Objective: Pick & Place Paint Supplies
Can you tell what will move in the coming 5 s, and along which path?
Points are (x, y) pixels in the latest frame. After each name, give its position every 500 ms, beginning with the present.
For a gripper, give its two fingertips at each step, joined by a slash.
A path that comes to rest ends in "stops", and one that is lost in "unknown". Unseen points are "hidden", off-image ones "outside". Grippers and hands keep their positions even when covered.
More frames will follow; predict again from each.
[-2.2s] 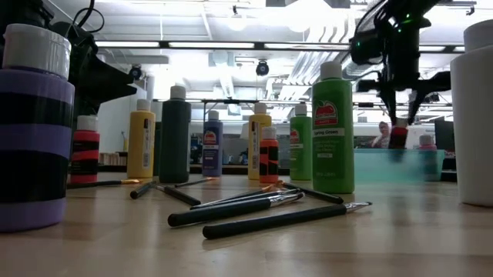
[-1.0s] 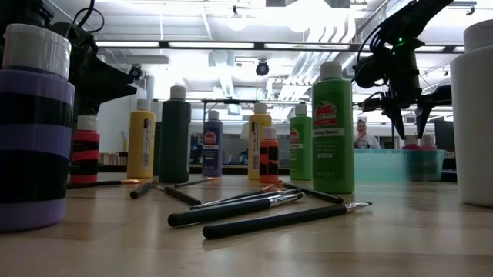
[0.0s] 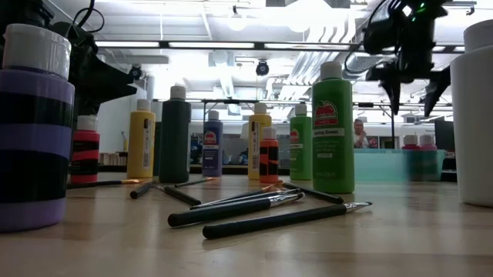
light green paint bottle: (333, 131) (333, 131) (333, 131) (333, 131) (333, 131) (333, 131) (333, 131) (333, 131) (333, 131) (335, 108) (341, 76)
robot's right gripper: (400, 115)/(429, 115) (439, 77)/(464, 84) (479, 52)/outside (393, 47)/(422, 74) (375, 44)/(398, 75) (375, 46)/(364, 66) (338, 56)/(332, 68) (330, 68)/(325, 79) (325, 72)/(323, 81) (324, 65)/(326, 72) (341, 29)/(344, 35)

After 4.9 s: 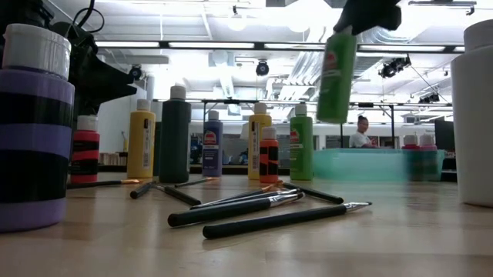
light green paint bottle: (337, 73) (355, 90) (363, 118) (367, 139) (373, 147) (374, 148) (377, 148) (381, 148) stops
robot's right gripper: (336, 32)/(340, 38) (350, 57)/(356, 59) (357, 95)/(365, 95) (364, 117)/(373, 116) (370, 124)/(379, 124) (372, 125)/(382, 125) (373, 124)/(382, 124) (380, 121)/(389, 120) (376, 121)/(389, 120) (370, 114)/(389, 114) (342, 91)/(351, 94)

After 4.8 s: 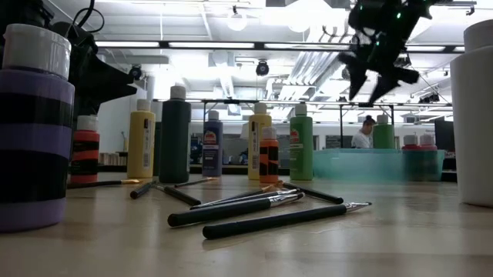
light green paint bottle: (301, 144) (301, 144) (301, 144) (301, 144) (301, 144) (300, 142) (331, 112) (366, 122) (395, 139) (396, 143) (396, 145)
robot's right gripper: (349, 101)/(366, 105) (323, 76)/(325, 81) (298, 94)/(312, 102) (285, 110)/(302, 115) (291, 113)/(300, 116) (294, 110)/(301, 113) (321, 76)/(329, 78) (367, 95)/(377, 96) (387, 107)/(398, 107) (386, 114)/(397, 113) (384, 117)/(396, 116)

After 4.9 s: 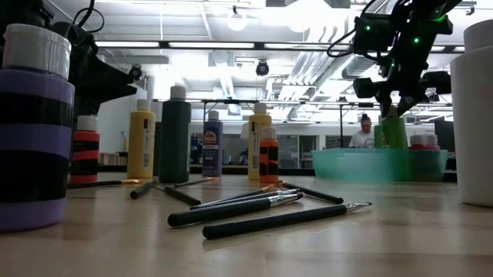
small orange paint bottle with black stripes: (269, 156) (269, 156) (269, 156) (269, 156) (269, 156) (269, 156) (269, 156) (269, 156) (269, 156) (269, 153) (271, 145)
robot's right gripper: (384, 117)/(396, 116) (384, 118)/(395, 117) (383, 118)/(395, 117) (382, 119)/(396, 119) (390, 115)/(405, 116) (384, 110)/(409, 113) (398, 79)/(411, 93) (329, 67)/(333, 81) (268, 115)/(280, 120) (260, 136)/(275, 139) (257, 134)/(270, 137)

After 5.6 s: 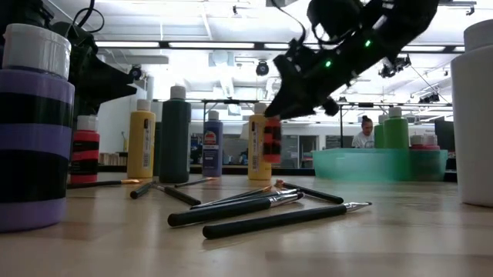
small orange paint bottle with black stripes: (272, 135) (315, 129) (357, 123) (367, 135) (377, 147) (383, 155) stops
robot's right gripper: (265, 115)/(271, 117) (322, 87)/(329, 90) (350, 108)/(358, 110) (357, 129)/(366, 130) (372, 135)/(382, 136) (375, 139)/(387, 140) (375, 142)/(387, 143) (369, 141)/(393, 144) (366, 123)/(388, 128) (378, 95)/(392, 108) (466, 60)/(447, 89)

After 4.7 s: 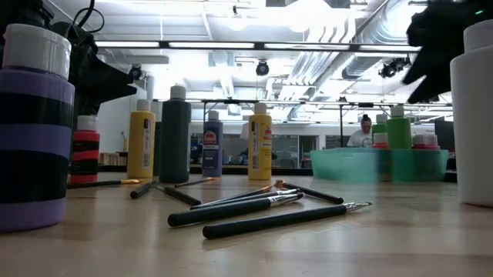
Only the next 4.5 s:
white paint bottle: (478, 119) (478, 119) (477, 119) (475, 117) (423, 93) (339, 69) (339, 98) (350, 129) (357, 144) (363, 147)
robot's right gripper: (405, 87)/(410, 103) outside/(476, 72) outside/(460, 55) (476, 32)/(452, 51) (414, 30)/(402, 44) (321, 21)/(323, 28) (333, 71)/(339, 72) (341, 107)/(349, 107) (346, 124)/(354, 124) (357, 123)/(366, 122)

